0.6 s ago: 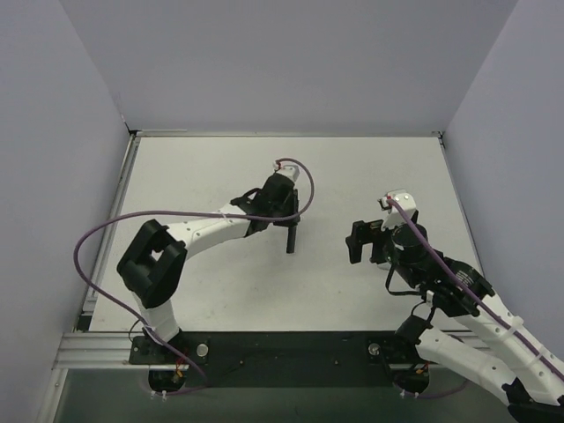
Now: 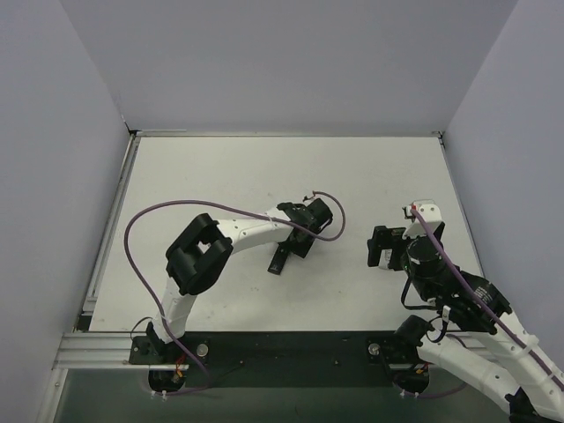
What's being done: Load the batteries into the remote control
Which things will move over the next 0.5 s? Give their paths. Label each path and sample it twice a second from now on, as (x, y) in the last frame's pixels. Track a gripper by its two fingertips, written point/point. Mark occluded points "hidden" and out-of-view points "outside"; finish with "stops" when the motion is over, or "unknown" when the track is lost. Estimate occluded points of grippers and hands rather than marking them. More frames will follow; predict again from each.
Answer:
robot's left gripper: (274, 238)/(295, 250) (224, 216)/(251, 212)
robot's right gripper: (367, 242)/(403, 237) (387, 243)/(423, 243)

